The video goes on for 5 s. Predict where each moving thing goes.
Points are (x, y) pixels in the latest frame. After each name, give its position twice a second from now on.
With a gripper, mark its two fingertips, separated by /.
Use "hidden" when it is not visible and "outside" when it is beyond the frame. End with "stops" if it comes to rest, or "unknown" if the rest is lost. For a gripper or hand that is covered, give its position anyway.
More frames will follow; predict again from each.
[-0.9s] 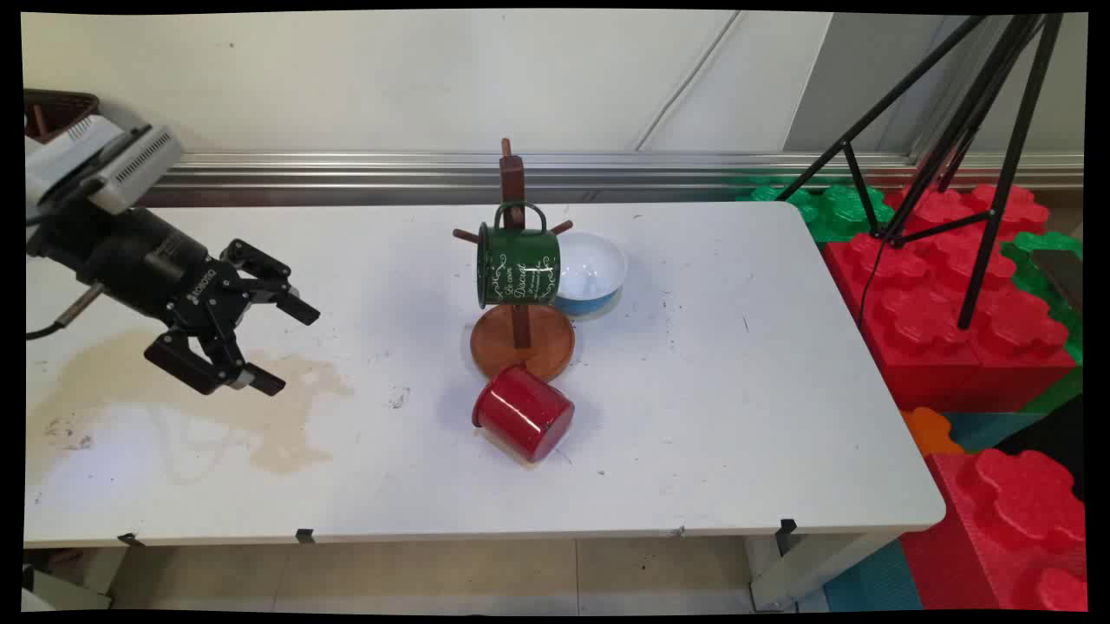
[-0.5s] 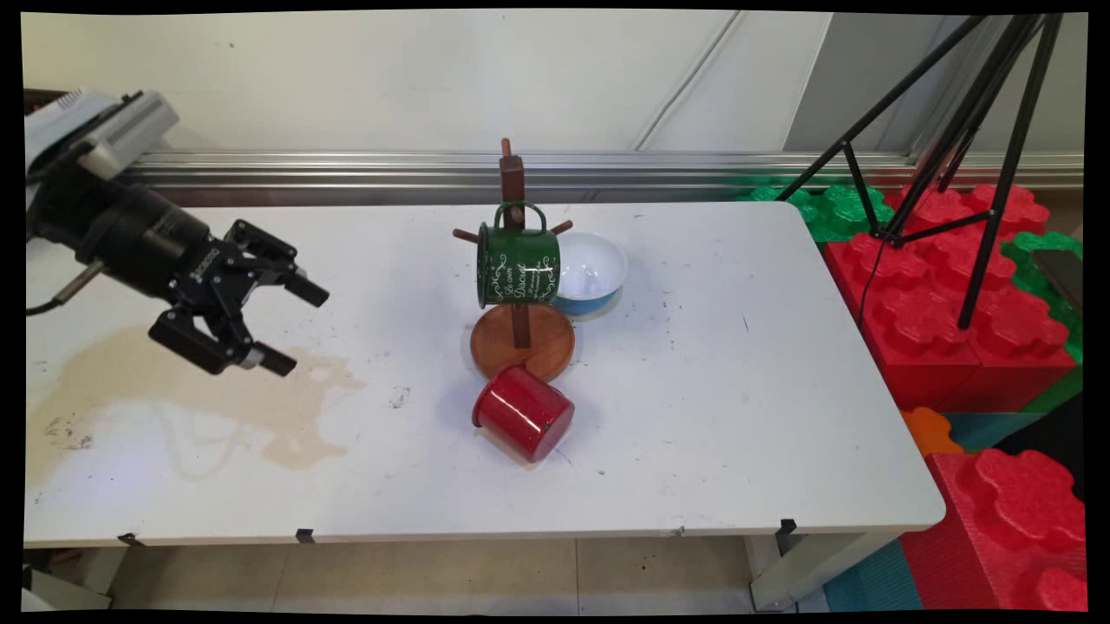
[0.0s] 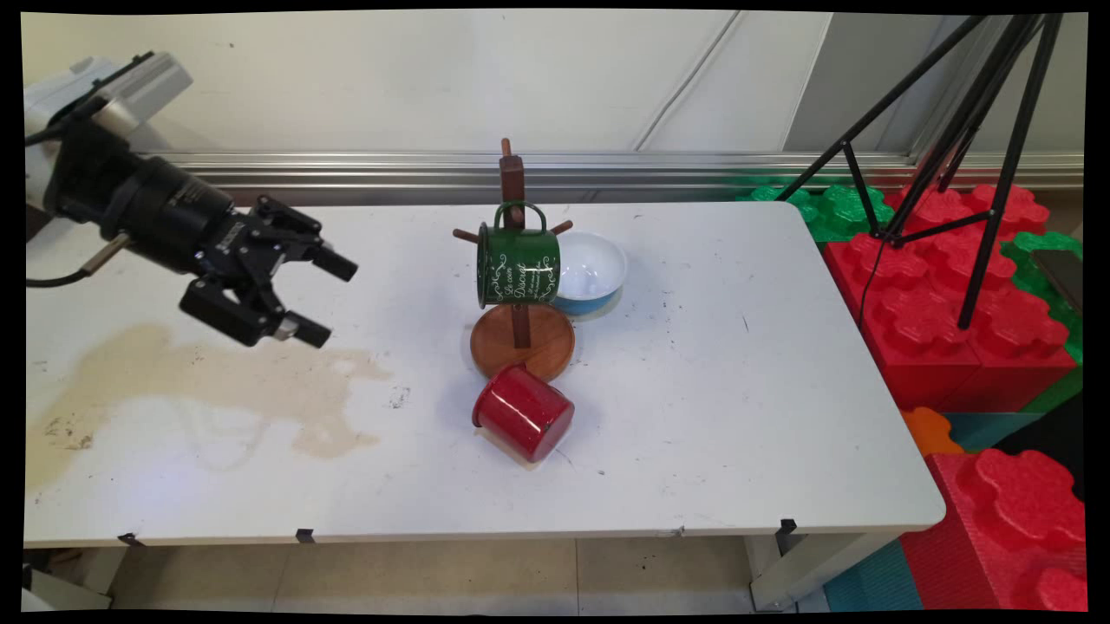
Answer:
black robot gripper: (354, 272)/(326, 338) (399, 248)/(381, 309) (437, 250)/(431, 308) (469, 257)/(470, 313) (495, 261)/(495, 314) (512, 276)/(512, 298) (515, 283)/(513, 291) (510, 286)/(508, 294) (510, 284)/(506, 293) (510, 283)/(506, 292) (505, 291)/(502, 300)

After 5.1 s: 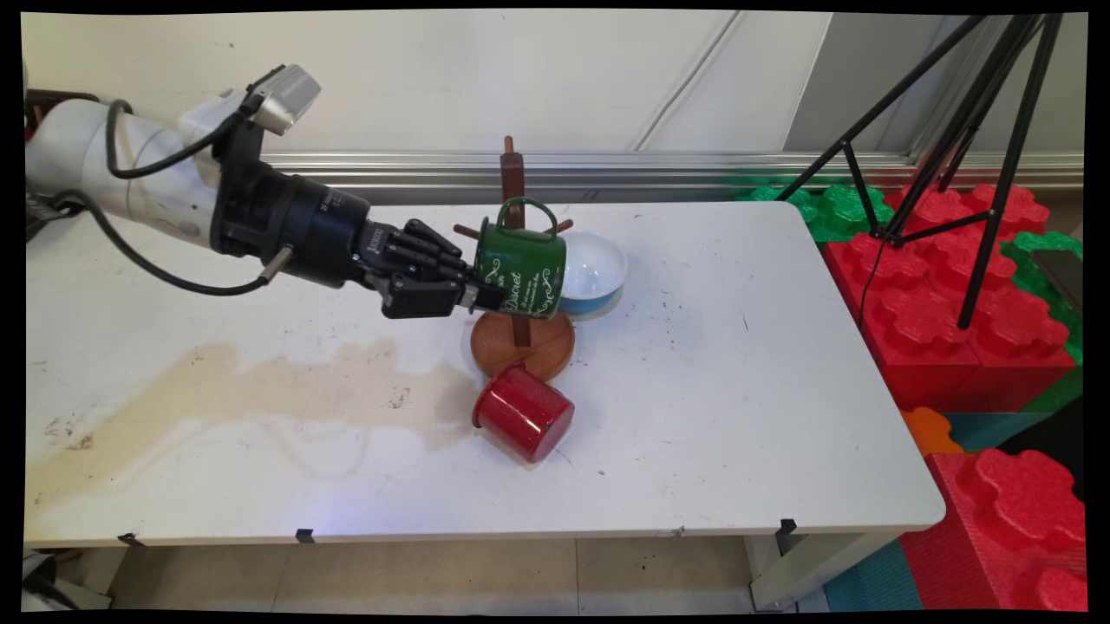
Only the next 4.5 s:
green mug with white lettering: (520, 267) (501, 273) (460, 284) (405, 297) (361, 295) (341, 287) (332, 286) (331, 288) (330, 292) (330, 298)
black robot gripper: (505, 293)/(501, 302) (482, 299)/(479, 308) (438, 312)/(433, 321) (377, 323)/(372, 332) (335, 320)/(330, 328) (317, 309)/(311, 318) stops

